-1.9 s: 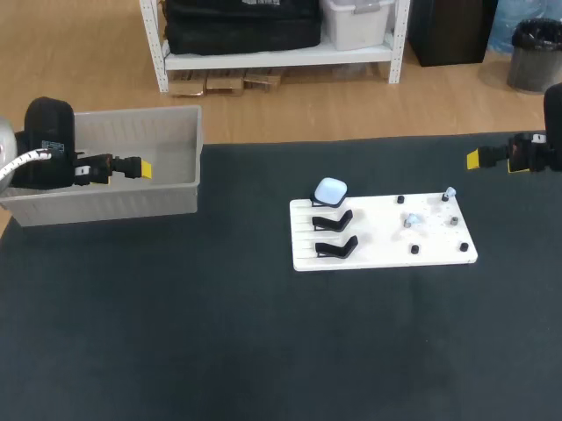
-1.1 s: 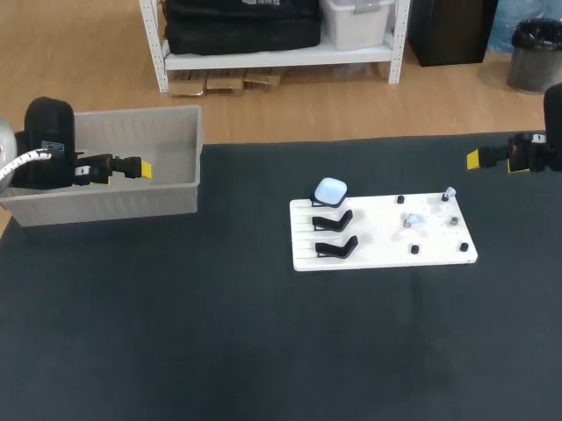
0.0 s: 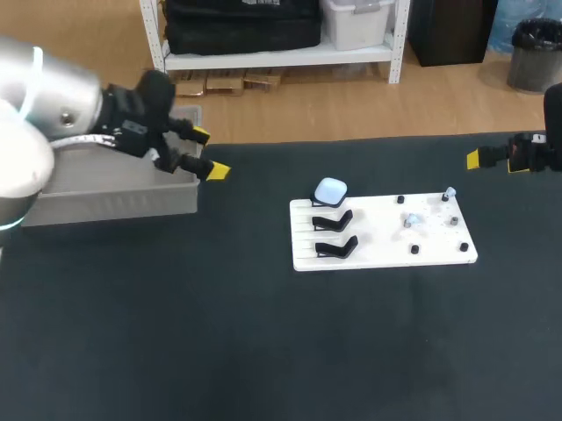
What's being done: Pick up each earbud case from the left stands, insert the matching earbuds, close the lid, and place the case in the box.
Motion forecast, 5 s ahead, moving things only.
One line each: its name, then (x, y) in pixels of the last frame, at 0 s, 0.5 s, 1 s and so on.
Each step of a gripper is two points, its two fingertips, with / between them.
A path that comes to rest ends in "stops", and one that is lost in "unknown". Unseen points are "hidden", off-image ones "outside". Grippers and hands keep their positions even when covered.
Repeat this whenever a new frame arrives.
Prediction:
robot's left gripper: (209, 140)/(224, 171) (249, 140)/(256, 174) (276, 156)/(278, 188) (297, 167)/(296, 195) (312, 181)/(310, 202) (317, 185)/(317, 199) (322, 186)/(322, 199) (327, 188)/(327, 199) stops

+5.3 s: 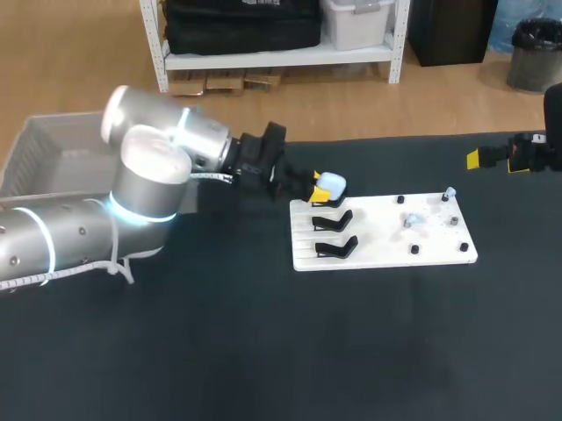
light blue earbud case: (330, 186) (325, 173) (321, 163) (321, 163) (335, 174) (338, 179) stops
robot's left gripper: (328, 189)/(328, 196) (327, 158)/(326, 166) (321, 165)/(321, 173) (320, 166)/(321, 174) (338, 176)/(338, 185) (340, 182)/(340, 190) stops
robot's right gripper: (471, 166)/(509, 169) (471, 166)/(509, 169) (471, 166)/(509, 169) (471, 166)/(509, 169) (458, 168)/(495, 170) (413, 188)/(448, 185) (369, 198)/(406, 192) (354, 199)/(393, 193) (345, 194)/(386, 189) stops

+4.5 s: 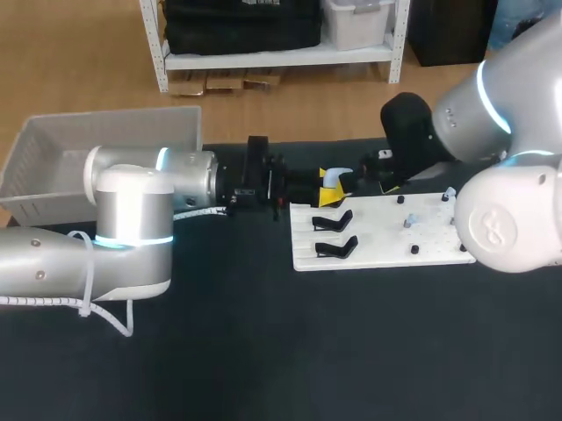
robot's right gripper: (342, 195)/(383, 190) (343, 194)/(384, 190) (344, 189)/(385, 186) (346, 172)/(388, 171) (400, 167)/(444, 157) (426, 188)/(471, 173) (434, 196)/(471, 181) (446, 197)/(466, 188) (444, 202)/(463, 194) (443, 200)/(459, 194) (447, 199)/(458, 195)

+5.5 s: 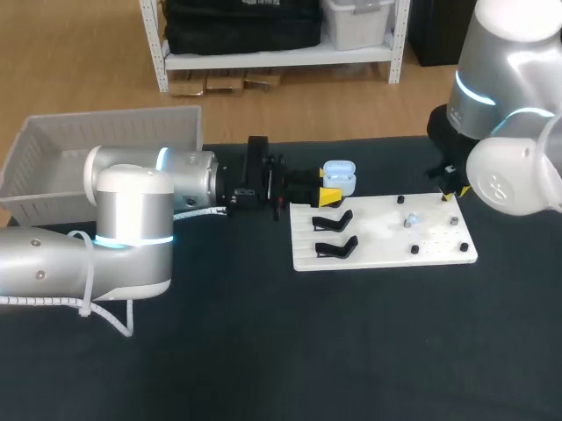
light blue earbud: hidden hidden (391, 173) (388, 175) (379, 171) (369, 165) (363, 166) (363, 166) (360, 167) (354, 168) (352, 170)
robot's right gripper: (449, 198)/(456, 195) (452, 187)/(460, 184) (401, 174)/(411, 170) (386, 181)/(396, 177) (376, 172)/(387, 171) (367, 172)/(378, 172) (361, 170)/(371, 172) (362, 169)/(371, 173) (359, 171)/(368, 175) (351, 172)/(360, 175) (350, 174)/(359, 178)

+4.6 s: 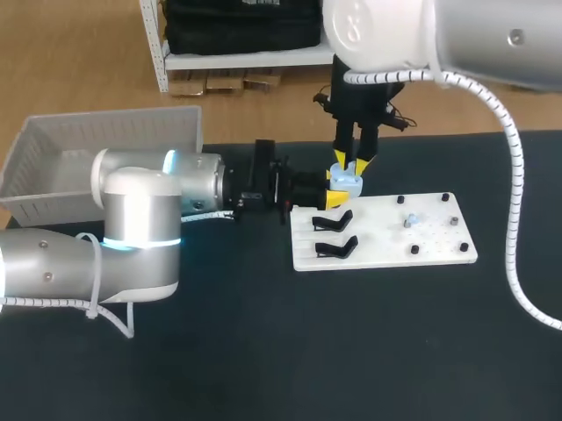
light blue earbud: (352, 168) (352, 170) (352, 172) (352, 175) (352, 178) stops
robot's right gripper: (351, 171)/(359, 175) (351, 175)/(359, 178) (350, 176)/(359, 179) (352, 177)/(360, 179) (343, 171)/(367, 179) (382, 165)/(409, 172) (423, 192)/(452, 197) (415, 216)/(446, 224) (409, 219)/(433, 224) (405, 221)/(425, 226) (407, 219)/(425, 224)

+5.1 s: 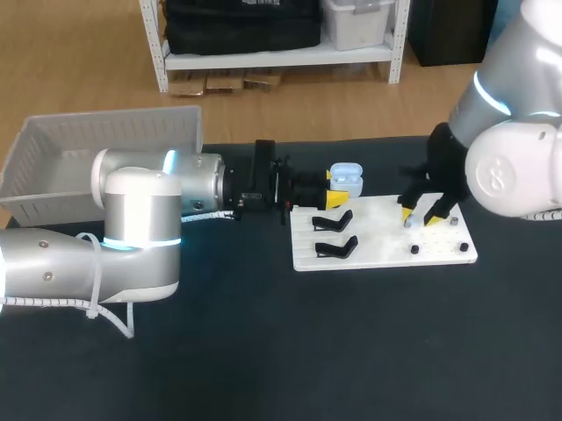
light blue earbud: (411, 219) (411, 219) (412, 220) (418, 211) (418, 187) (387, 161) (358, 160) (351, 166) (348, 168) (346, 169) (344, 171)
robot's right gripper: (407, 220)/(425, 225) (408, 222)/(422, 226) (410, 224)/(419, 226) (414, 217)/(423, 220) (417, 189)/(427, 191) (381, 166)/(391, 166) (356, 162)/(366, 162) (350, 170)/(359, 169) (344, 172)/(352, 170) stops

